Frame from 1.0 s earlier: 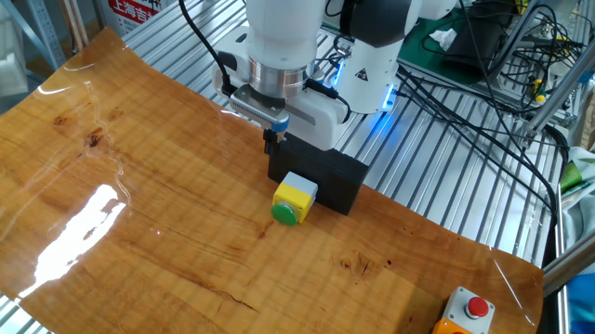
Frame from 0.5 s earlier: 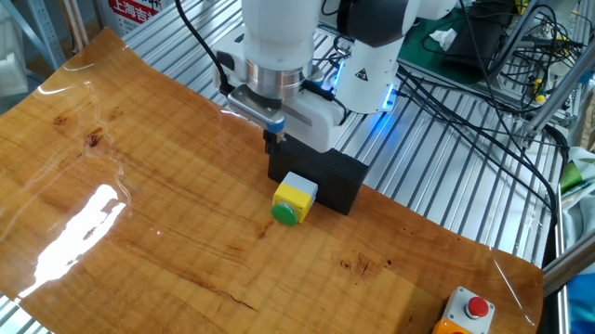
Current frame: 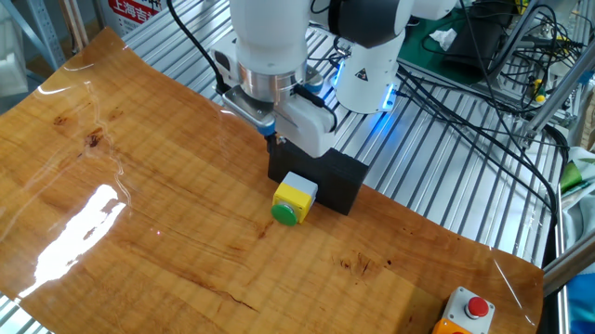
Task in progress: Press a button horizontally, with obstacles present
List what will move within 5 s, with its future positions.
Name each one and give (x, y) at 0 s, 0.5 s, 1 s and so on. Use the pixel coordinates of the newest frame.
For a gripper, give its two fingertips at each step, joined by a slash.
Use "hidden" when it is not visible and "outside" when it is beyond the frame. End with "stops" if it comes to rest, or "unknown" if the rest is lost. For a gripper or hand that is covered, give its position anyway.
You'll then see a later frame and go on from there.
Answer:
gripper: (274, 153)/(274, 153) (276, 157)/(276, 157) (274, 161)/(274, 161) (272, 162)/(272, 162) (272, 162)/(272, 162) (274, 171)/(274, 171) (277, 191)/(277, 191) (279, 211)/(279, 211) (278, 224)/(278, 224) (277, 231)/(277, 231) (271, 234)/(271, 234)

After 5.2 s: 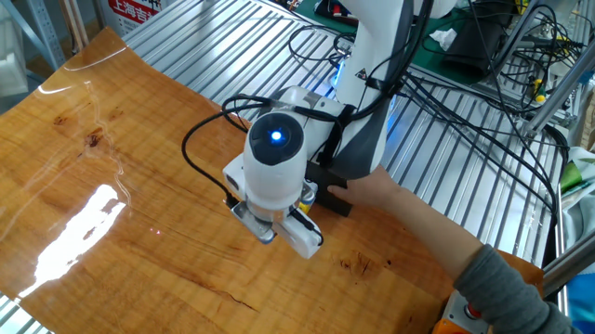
gripper: (271, 234)/(271, 234) (272, 232)/(272, 232) (275, 231)/(275, 231) (277, 228)/(277, 228) (279, 224)/(279, 224) (280, 219)/(280, 219) (282, 214)/(282, 214) (280, 215)/(280, 215) (272, 221)/(272, 221) (266, 214)/(266, 214) (257, 199)/(257, 199)

